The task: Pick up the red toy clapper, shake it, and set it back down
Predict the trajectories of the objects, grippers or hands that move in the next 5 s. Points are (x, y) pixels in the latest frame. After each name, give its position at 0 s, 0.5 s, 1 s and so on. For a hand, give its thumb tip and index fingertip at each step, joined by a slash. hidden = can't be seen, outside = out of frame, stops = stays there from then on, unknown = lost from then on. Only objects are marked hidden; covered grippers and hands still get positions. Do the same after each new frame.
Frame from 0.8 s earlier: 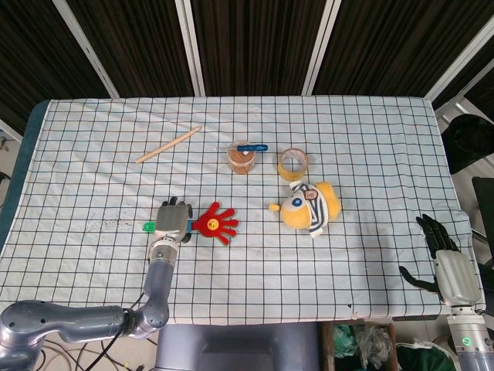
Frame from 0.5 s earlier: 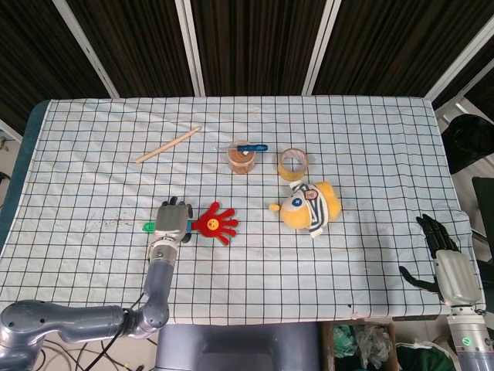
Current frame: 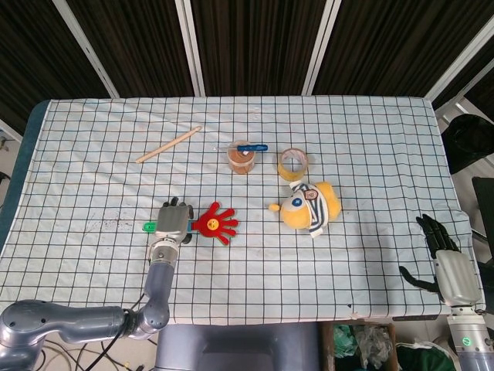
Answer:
red hand-shaped toy clapper with green handle: (195, 225) (195, 225) (198, 222) (205, 216) (218, 206) (221, 204) (202, 209) (176, 209) (182, 209) (186, 200) (189, 197)
left robot hand: (188, 231)/(191, 216) (188, 231)/(192, 219) (192, 228)/(195, 218) (201, 223)/(202, 213) (214, 215)/(214, 204) (217, 214)/(217, 200) (197, 218)/(197, 204) (173, 217)/(173, 204) (180, 218)/(179, 203) (183, 210)/(182, 195) (185, 207)/(184, 193)

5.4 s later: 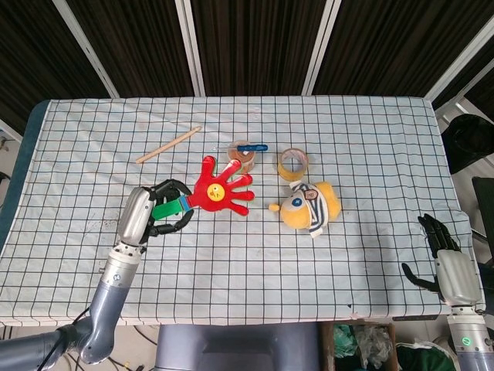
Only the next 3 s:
red hand-shaped toy clapper with green handle: (195, 199) (192, 205) (191, 211) (194, 220) (183, 222) (179, 225) (179, 225)
left robot hand: (191, 209)/(190, 195) (188, 215)/(187, 200) (185, 220)/(185, 207) (186, 228)/(190, 212) (170, 233)/(178, 196) (137, 241)/(140, 191) (107, 251)/(103, 196)

